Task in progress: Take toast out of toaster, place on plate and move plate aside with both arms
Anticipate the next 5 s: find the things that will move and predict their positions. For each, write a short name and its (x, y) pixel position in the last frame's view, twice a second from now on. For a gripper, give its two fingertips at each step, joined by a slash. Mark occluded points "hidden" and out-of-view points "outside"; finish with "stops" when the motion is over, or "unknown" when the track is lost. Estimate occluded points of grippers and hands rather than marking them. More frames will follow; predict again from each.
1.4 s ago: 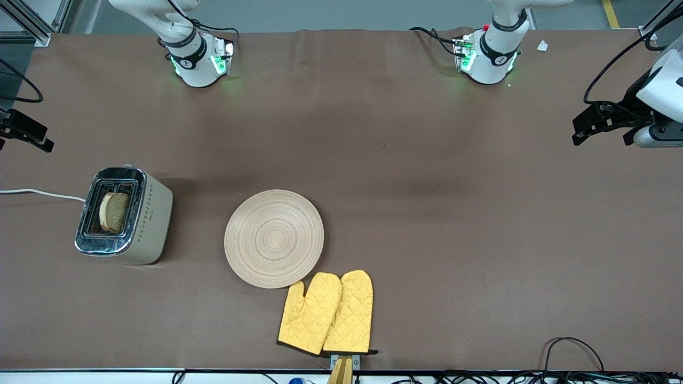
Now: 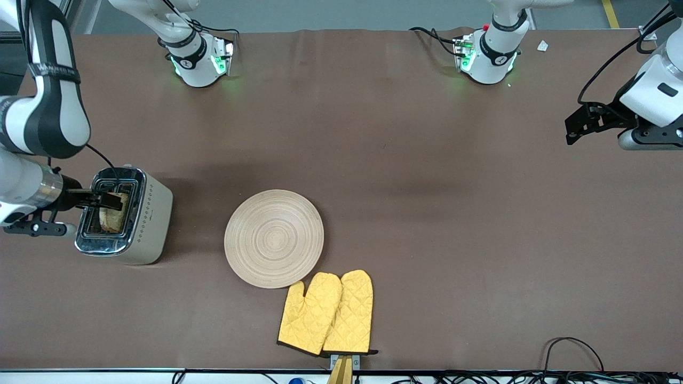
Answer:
slice of toast: (113, 212) (139, 208) (164, 205) (207, 204) (278, 216) (282, 228) (263, 236) stops
robot's left gripper: (569, 142)/(616, 142) (568, 141)/(615, 142) (557, 140)/(604, 141) (565, 143)/(613, 142) (567, 144)/(614, 143) (565, 144)/(612, 144) (542, 139)/(583, 141) (446, 184)/(470, 186) (338, 214)/(360, 213) (308, 218)/(329, 217) (301, 219)/(313, 219)
robot's right gripper: (84, 204)/(118, 206) (100, 210)/(120, 212) (110, 202)/(113, 202) (197, 195)/(201, 195) (277, 209)/(280, 210) (269, 225)/(272, 225) (228, 229)/(247, 229) (150, 205)/(180, 203) (55, 172)/(92, 172) (8, 160)/(53, 160) (7, 162)/(53, 162)

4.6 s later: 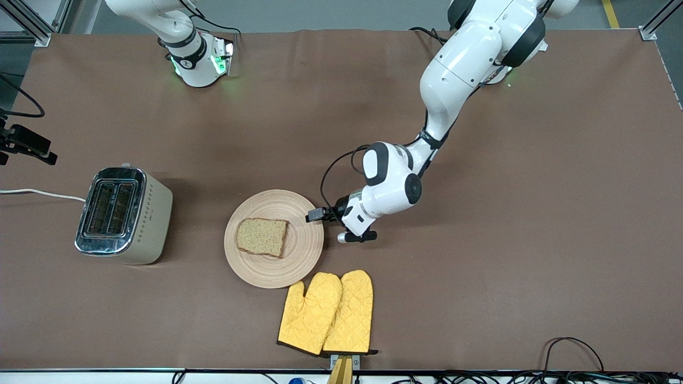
slice of toast: (261, 237) (258, 238) (257, 240) (295, 229) (386, 231) (459, 228) (475, 226) stops
round wooden plate: (274, 238) (269, 240) (268, 241) (306, 233) (400, 236) (474, 232) (490, 229) stops
robot's left gripper: (306, 220)/(328, 219) (303, 220)/(312, 220) (303, 224)/(306, 224) (348, 220)/(351, 220) (454, 227)/(455, 227) (517, 223)/(517, 224) (531, 218)/(530, 219) (564, 218)/(571, 225) (580, 216)/(608, 229) (569, 173)/(610, 179) (571, 147)/(616, 150)
robot's right gripper: (8, 160)/(53, 161) (6, 162)/(52, 162) (6, 162)/(53, 162) (25, 164)/(72, 162) (20, 164)/(67, 163) (21, 164)/(68, 162) (15, 164)/(62, 163) outside/(48, 160) (3, 155)/(53, 154) stops

